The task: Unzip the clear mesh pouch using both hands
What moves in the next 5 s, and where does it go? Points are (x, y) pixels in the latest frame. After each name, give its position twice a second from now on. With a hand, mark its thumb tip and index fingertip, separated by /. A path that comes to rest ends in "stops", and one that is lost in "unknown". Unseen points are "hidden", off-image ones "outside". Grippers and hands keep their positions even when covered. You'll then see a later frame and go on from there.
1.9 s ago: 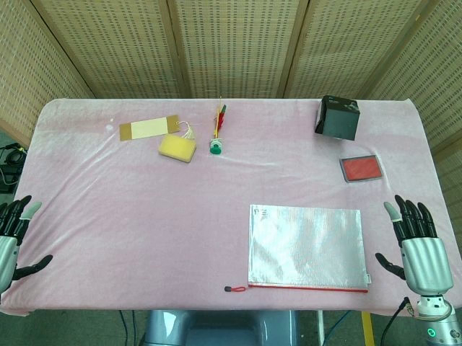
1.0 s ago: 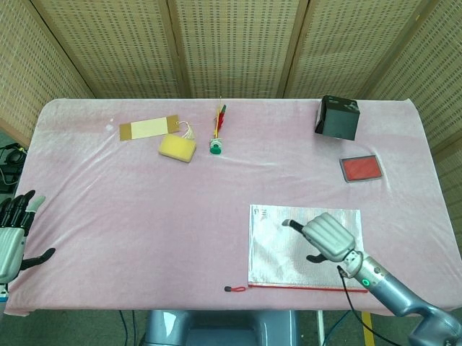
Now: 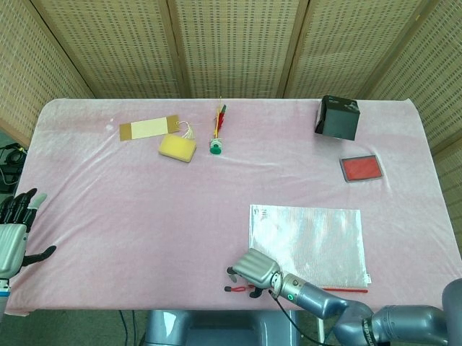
clear mesh pouch with red zipper: (308, 248) (308, 248) (308, 248) (307, 248) (305, 247) (298, 244) (282, 237) (257, 229) (257, 231) (255, 227) (254, 225)
left hand: (56, 247)/(46, 194) (55, 247)/(45, 194) (56, 247)/(46, 194) (56, 247)/(47, 195) (57, 247)/(47, 195) (56, 247)/(47, 195) (56, 247)/(46, 194) (66, 242)/(60, 190) (130, 221)/(139, 173) (175, 225)/(185, 187) (197, 225)/(205, 191)
right hand: (250, 296)/(235, 282) (240, 293)/(231, 285) (242, 292)/(236, 284) (241, 290)/(238, 285) (238, 286)/(234, 282) (232, 270)/(230, 266) (226, 236)/(223, 232) (214, 221)/(212, 216) (214, 221)/(211, 216) (213, 213)/(211, 209) (215, 212)/(212, 208)

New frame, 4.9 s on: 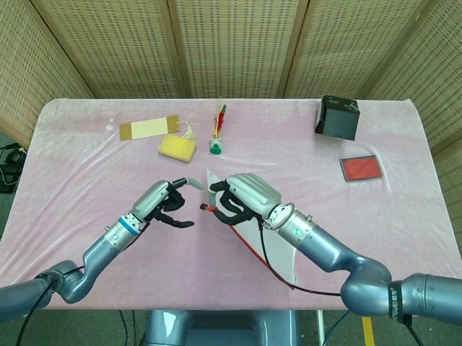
clear mesh pouch with red zipper: (254, 224) (254, 228) (256, 231) (252, 218) (237, 198) (226, 187) (218, 187) (215, 183) (206, 173) (196, 165) (190, 162)
left hand: (194, 223)/(203, 189) (208, 233)/(214, 197) (214, 233)/(217, 205) (215, 224)/(216, 206) (208, 213)/(206, 204) (201, 207)/(199, 201) (201, 201)/(197, 196) (201, 192)/(195, 190) (194, 183)/(187, 181) (180, 171)/(170, 169) (168, 162)/(156, 158)
right hand: (214, 211)/(212, 207) (215, 216)/(213, 211) (218, 215)/(215, 209) (220, 215)/(217, 210) (223, 214)/(220, 209) (222, 213)/(219, 207) (225, 210)/(222, 205) (229, 211)/(225, 205) (234, 212)/(231, 207) (249, 214)/(246, 209) (262, 216)/(259, 211)

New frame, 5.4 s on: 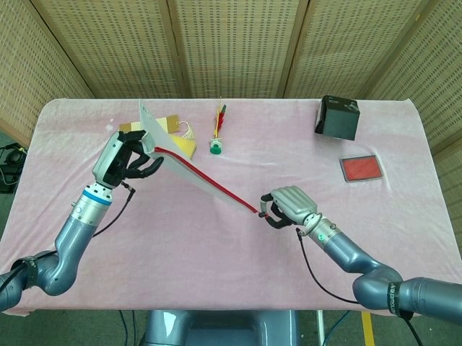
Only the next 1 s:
clear mesh pouch with red zipper: (191, 166) (192, 164) (165, 177)
left hand: (162, 158)/(149, 151) (166, 175)/(162, 122) (121, 172)/(103, 107)
right hand: (266, 217)/(263, 213) (275, 228)/(257, 181) (313, 210)/(300, 159)

